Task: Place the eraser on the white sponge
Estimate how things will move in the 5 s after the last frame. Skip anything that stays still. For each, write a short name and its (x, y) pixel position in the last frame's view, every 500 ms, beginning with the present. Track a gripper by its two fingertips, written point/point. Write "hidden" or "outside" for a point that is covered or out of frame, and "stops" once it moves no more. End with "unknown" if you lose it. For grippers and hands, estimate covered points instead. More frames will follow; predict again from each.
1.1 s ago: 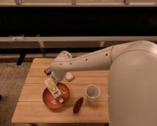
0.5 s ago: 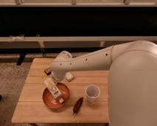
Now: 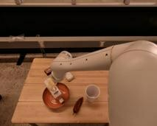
robot's right gripper: (63, 79)/(50, 90) (63, 79)/(50, 90) (63, 79)/(50, 90) (61, 72)/(48, 84) (60, 62)/(50, 74) (57, 56)/(51, 68) (55, 60)/(51, 72) (54, 62)/(51, 74) (54, 64)/(51, 75) (54, 68)/(53, 73) (54, 69)/(54, 70)

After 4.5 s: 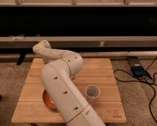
dark rectangular eraser: hidden hidden (53, 67) (55, 66) (58, 66) (60, 68) (64, 70) (66, 72) (68, 73) stops
robot's right gripper: (54, 68)/(53, 73) (54, 69)/(54, 70) (56, 67)/(56, 68) (58, 66)/(58, 67) (60, 67)/(60, 68) (63, 68)/(63, 69) (67, 68)/(66, 73) (70, 67)/(66, 78) (72, 67)/(68, 78) (74, 65)/(68, 77) (74, 64)/(68, 76)

